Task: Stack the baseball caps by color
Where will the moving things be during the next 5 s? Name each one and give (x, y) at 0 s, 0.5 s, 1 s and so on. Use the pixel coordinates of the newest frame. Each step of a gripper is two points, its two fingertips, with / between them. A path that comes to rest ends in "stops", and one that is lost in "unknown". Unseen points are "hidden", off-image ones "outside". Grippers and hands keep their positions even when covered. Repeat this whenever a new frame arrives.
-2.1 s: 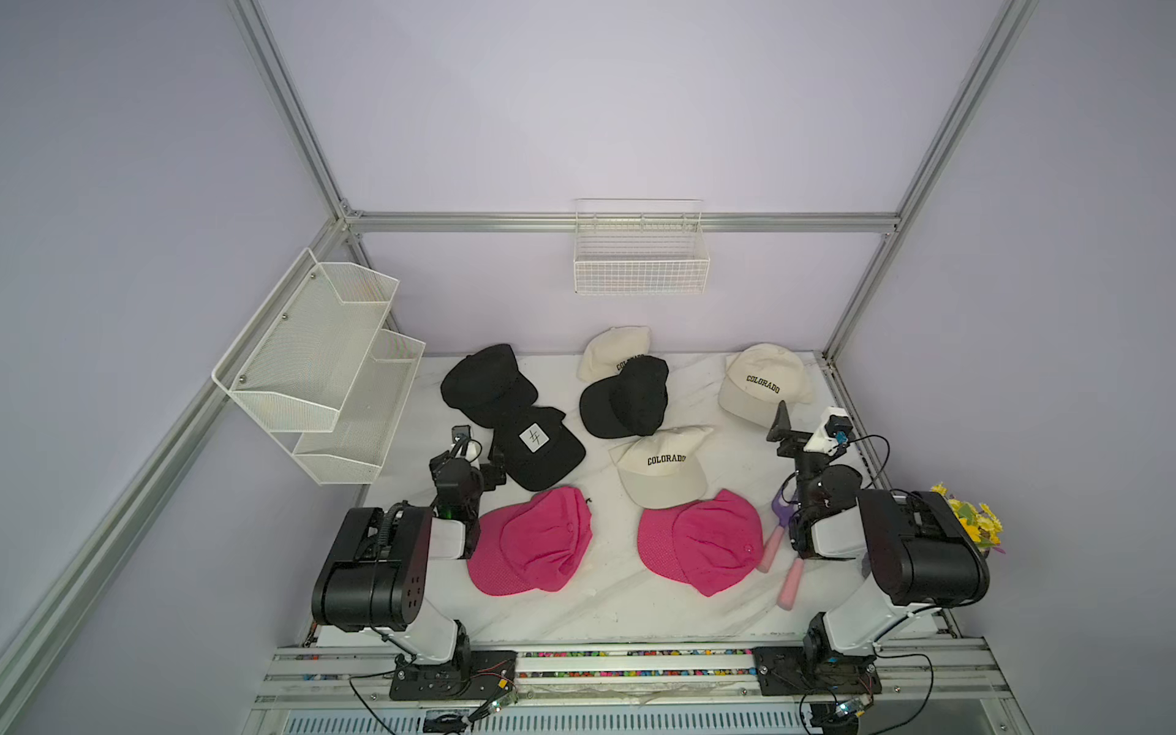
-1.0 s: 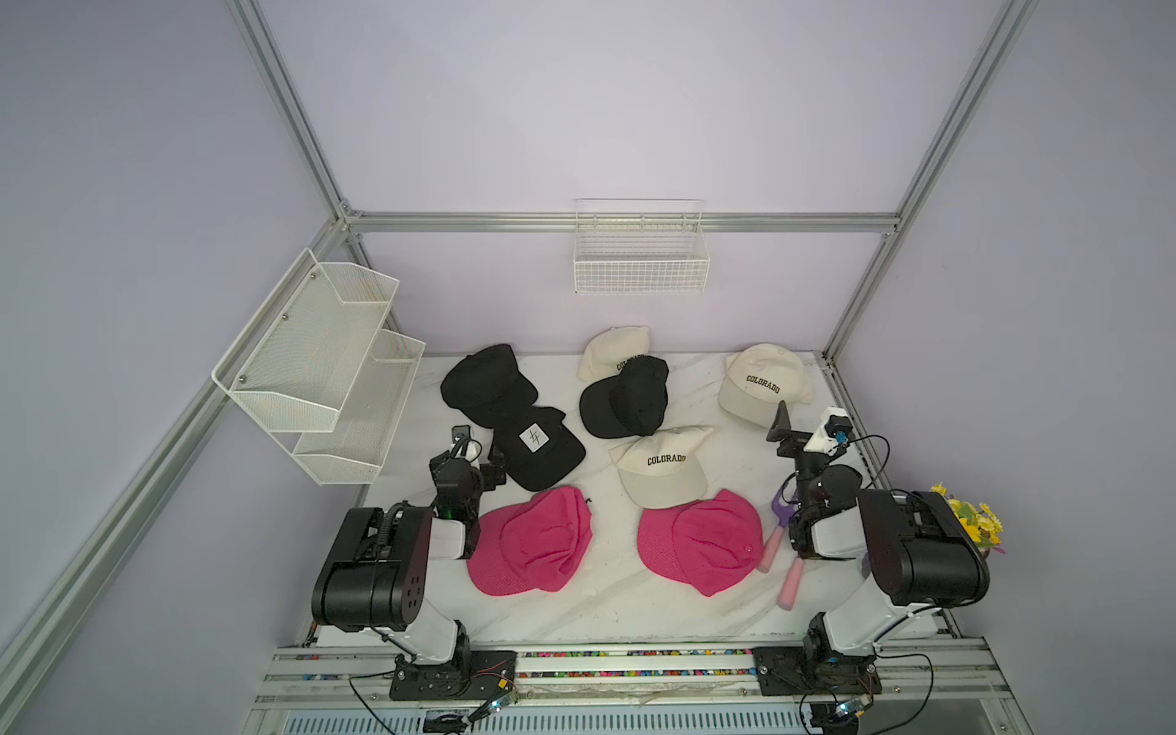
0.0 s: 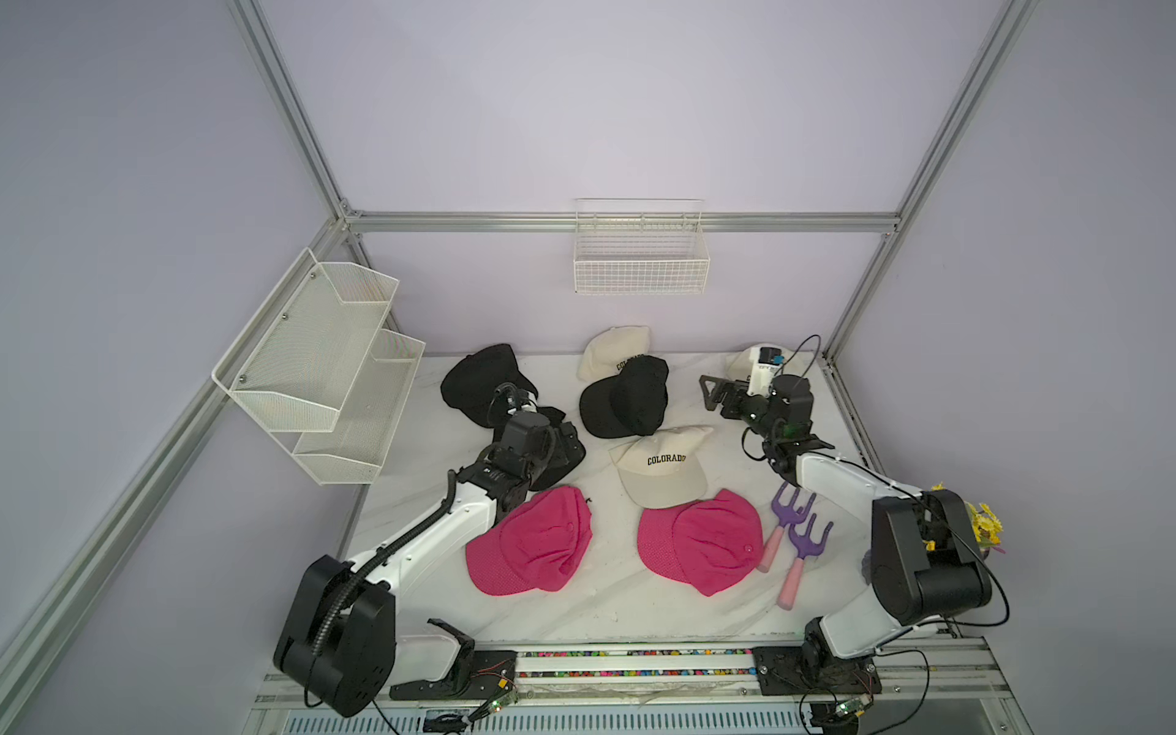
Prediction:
black cap with white patch: (536, 447) (536, 447) (536, 447) (536, 447) (536, 447) (535, 442) (530, 429) (538, 406) (580, 382) (634, 381) (654, 391)
pink cap: (531, 542) (506, 548) (479, 554) (467, 557) stops
robot's left gripper: (531, 443)/(575, 431) (594, 503)/(635, 495) (535, 515)/(576, 502) (563, 503)/(588, 472) (566, 495)/(584, 460) (562, 478)/(571, 447) (550, 468)/(551, 463) (553, 457)/(554, 455) (573, 417)/(575, 417) (614, 431)/(615, 432) (619, 434)/(619, 435)
robot's right gripper: (702, 378)/(735, 383) (628, 407)/(663, 400) (610, 439)/(647, 436) (614, 418)/(647, 423) (626, 415)/(657, 423) (636, 412)/(666, 418) (635, 413)/(666, 419) (636, 410)/(666, 416) (685, 388)/(714, 376) (694, 402)/(719, 369) (692, 403)/(711, 367)

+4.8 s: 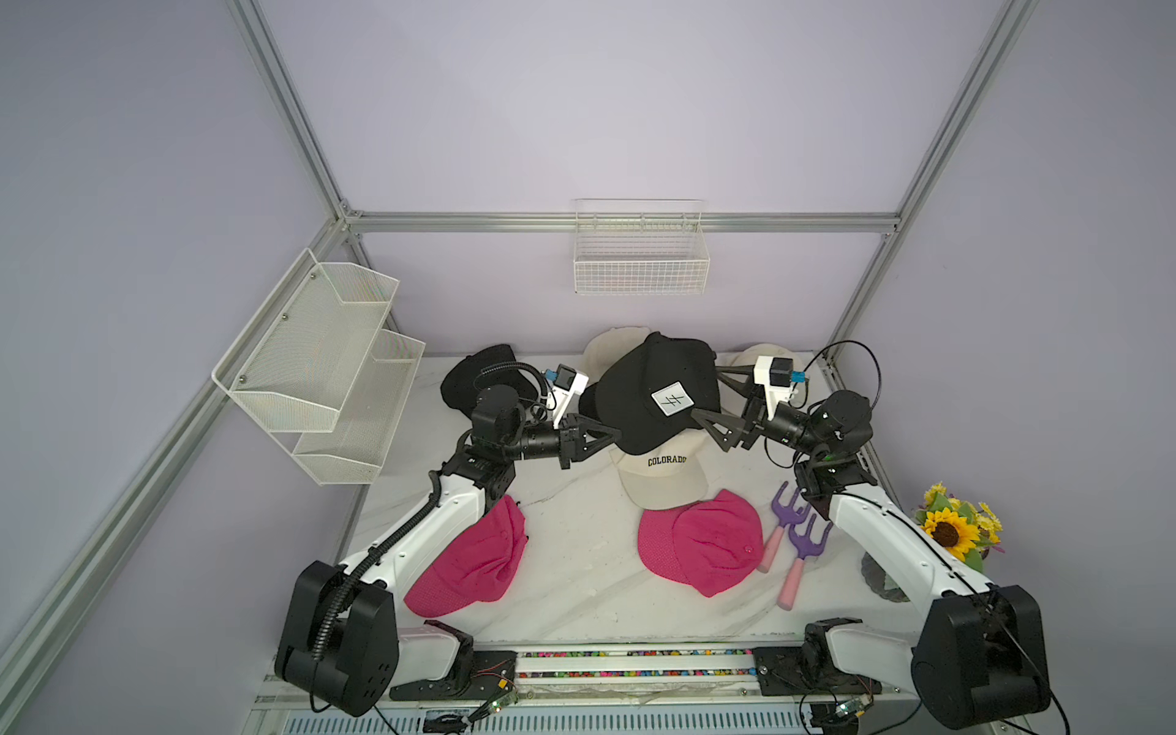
black cap with white patch: (656, 391) (650, 390) (665, 391) (665, 391) (665, 389) (663, 384) (635, 375) (648, 384) (608, 425) (577, 485) (579, 453)
robot's left gripper: (620, 433)/(620, 434) (611, 430)/(612, 431) (617, 427)/(618, 428) (618, 421)/(618, 423) (616, 421)/(616, 422) (613, 409)/(614, 410) (594, 401)/(596, 401) (482, 415)/(527, 401) (467, 432)/(511, 411) (475, 446)/(518, 424) (503, 456)/(543, 436)
robot's right gripper: (693, 412)/(711, 371) (701, 397)/(721, 365) (691, 419)/(698, 383) (700, 415)/(702, 396) (706, 406)/(706, 403) (709, 392)/(710, 389) (683, 373)/(685, 372) (659, 367)/(661, 365) (591, 434)/(591, 432) (584, 450)/(585, 448) (585, 416)/(609, 386)

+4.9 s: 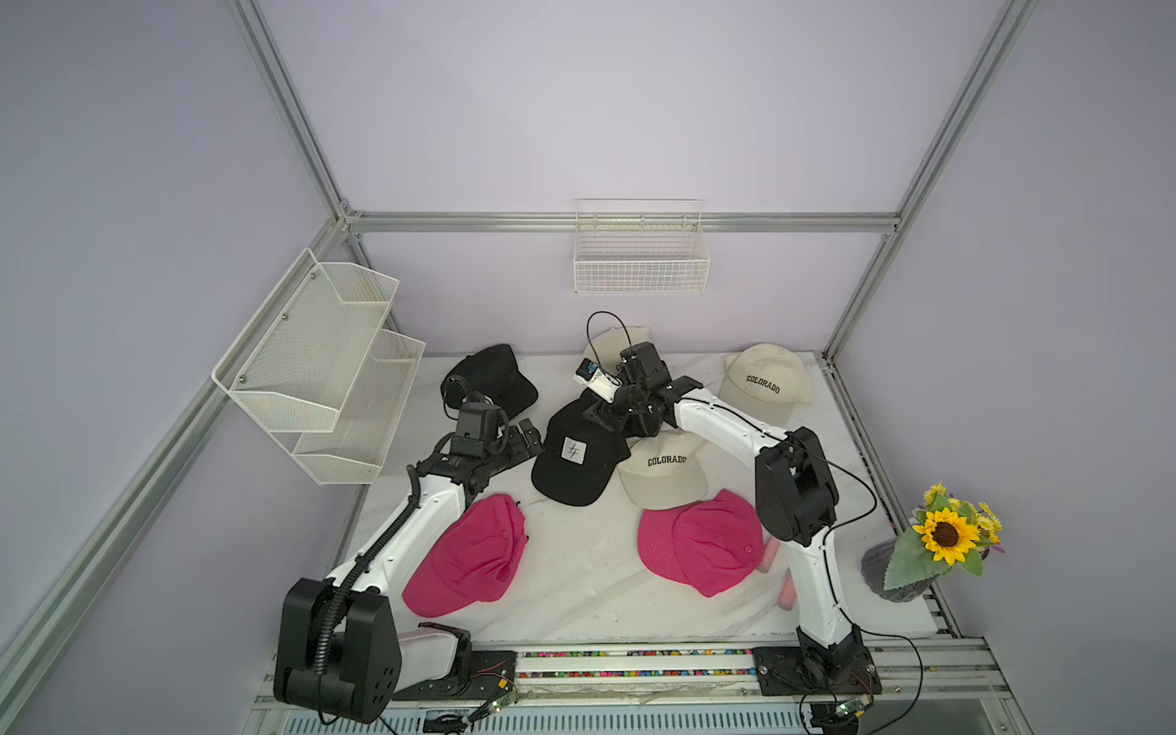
black cap with white patch: (579, 452) (579, 454) (579, 454) (579, 454) (579, 454) (578, 454) (578, 455) (584, 463) (589, 470) (593, 477) (597, 481)
cream Colorado cap: (663, 467) (663, 467) (666, 465) (673, 459) (713, 445) stops
robot's left gripper: (498, 454)/(538, 434) (513, 453)/(551, 434) (505, 449)/(542, 429) (514, 445)/(549, 427) (523, 446)/(556, 429) (532, 451)/(563, 435) (535, 453)/(566, 437) (538, 457)/(568, 441) (550, 482)/(581, 464) (557, 492)/(588, 471) (549, 493)/(583, 472)
robot's right gripper: (583, 416)/(594, 396) (609, 408)/(638, 392) (595, 484)/(609, 480) (628, 477)/(630, 477) (637, 443)/(656, 447) (597, 452)/(627, 457) (596, 446)/(627, 452) (590, 453)/(621, 457) (599, 467)/(629, 469) (603, 466)/(634, 469) (630, 430)/(661, 439)

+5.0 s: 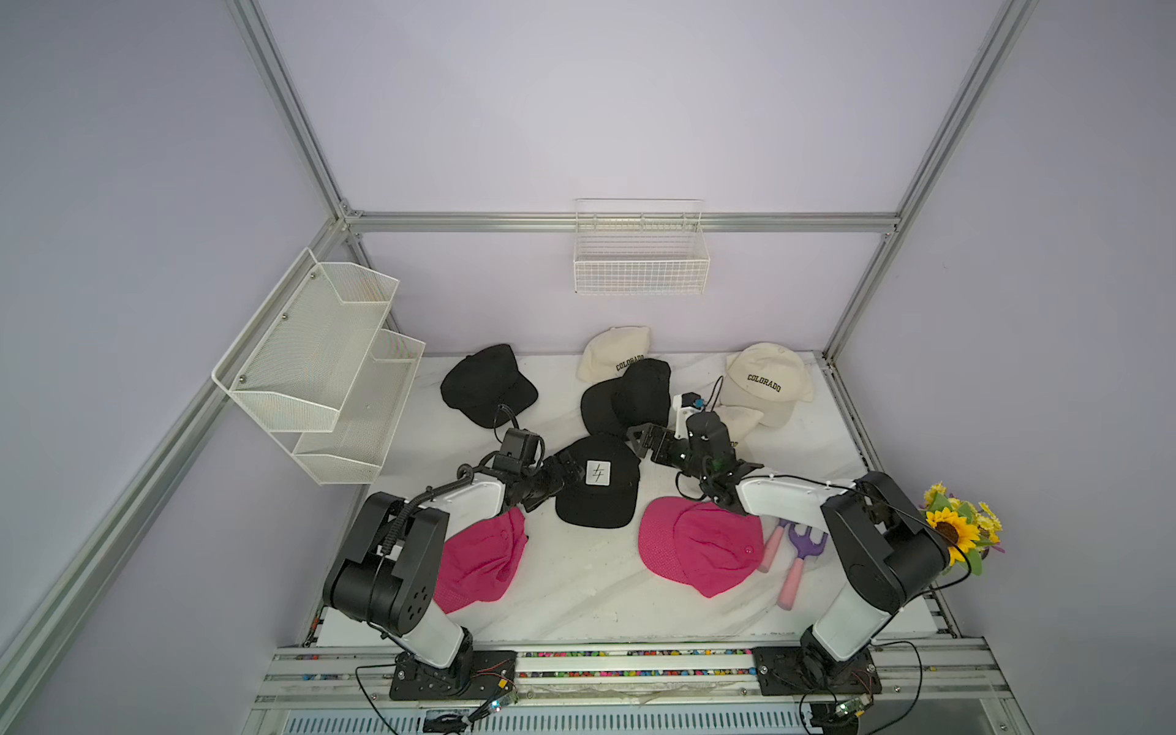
plain black cap: (627, 401) (627, 401) (627, 401) (639, 390) (652, 379) (635, 373) (628, 388) (628, 391) (631, 389) (642, 389) (654, 392)
robot's left gripper: (549, 493)/(583, 472) (536, 460)/(571, 437) (529, 444)/(565, 426) (527, 447)/(561, 427) (542, 441)/(572, 424) (569, 411)/(586, 401) (580, 410)/(593, 403) (607, 420)/(608, 419) (604, 414)/(605, 413) (616, 410)/(616, 410) (629, 414)/(629, 414)
robot's right gripper: (630, 430)/(661, 439) (666, 380)/(695, 390) (647, 382)/(673, 390) (639, 383)/(657, 389) (647, 365)/(649, 365) (648, 359)/(649, 358) (648, 383)/(648, 382) (651, 386)/(652, 385) (697, 384)/(709, 372) (696, 403)/(699, 386) (691, 415)/(687, 395)

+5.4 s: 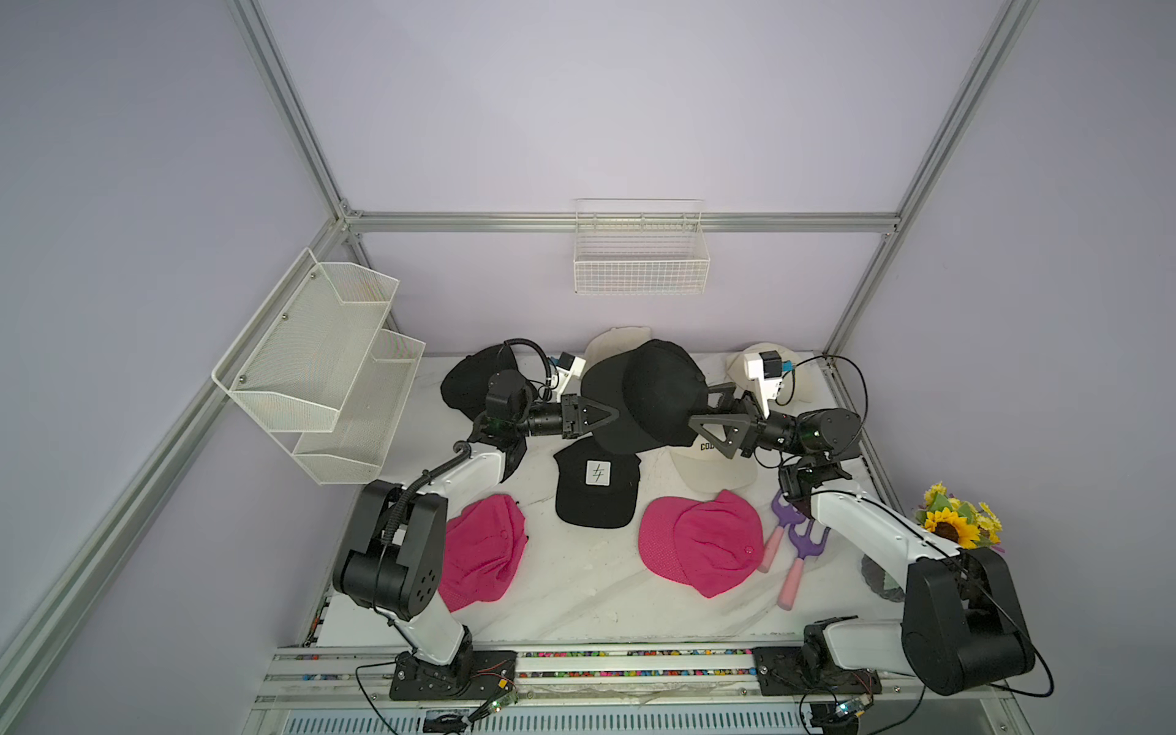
plain black cap: (645, 395) (651, 402) (655, 406) (656, 406) (653, 405) (656, 388) (661, 368) (666, 348) (636, 383) (625, 413) (619, 438)
robot's left gripper: (617, 414)/(617, 414) (624, 416)/(624, 415) (627, 422)/(628, 422) (627, 425)/(627, 425) (625, 422)/(626, 422) (613, 412)/(622, 408) (568, 383)/(601, 385) (590, 355)/(618, 400) (610, 356)/(617, 414) (628, 389)/(625, 443) (628, 413)/(626, 427)
robot's right gripper: (691, 419)/(687, 394) (678, 393)/(679, 380) (687, 402)/(686, 384) (685, 402)/(686, 391) (685, 396)/(686, 395) (688, 367)/(689, 366) (710, 345)/(712, 343) (670, 366)/(671, 363) (643, 413)/(643, 410) (642, 431)/(642, 428) (634, 437)/(634, 434)

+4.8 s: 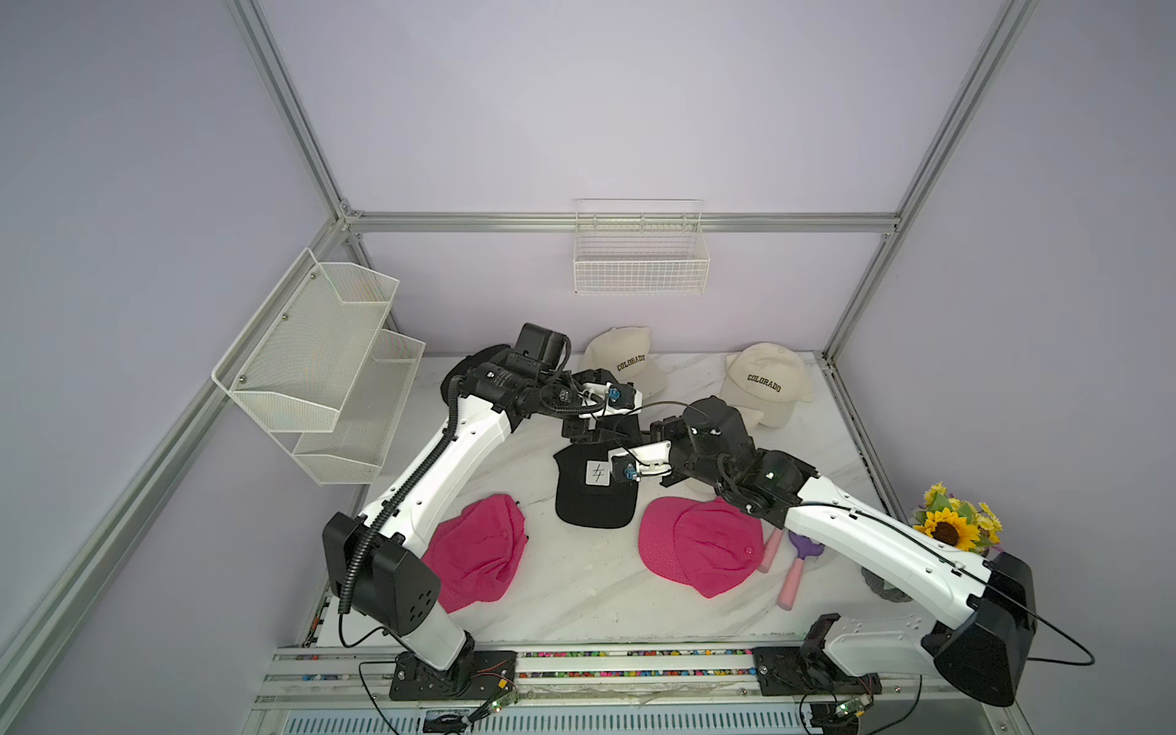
plain black cap: (617, 424) (621, 458) (617, 456) (614, 463) (611, 469) (601, 474) stops
robot's left gripper: (629, 396)/(626, 435) (624, 422)/(624, 424) (606, 427)/(606, 429) (605, 423)/(605, 425) (595, 439)/(596, 441) (583, 440)/(583, 442) (582, 433)/(582, 435) (579, 444)/(579, 446) (575, 448)/(576, 450) (576, 443)/(577, 444) (571, 452)/(572, 453)
robot's right gripper: (636, 437)/(636, 434) (645, 443)/(647, 425) (674, 460)/(679, 432) (670, 468)/(672, 445) (662, 463)/(662, 460) (646, 457)/(645, 454) stops

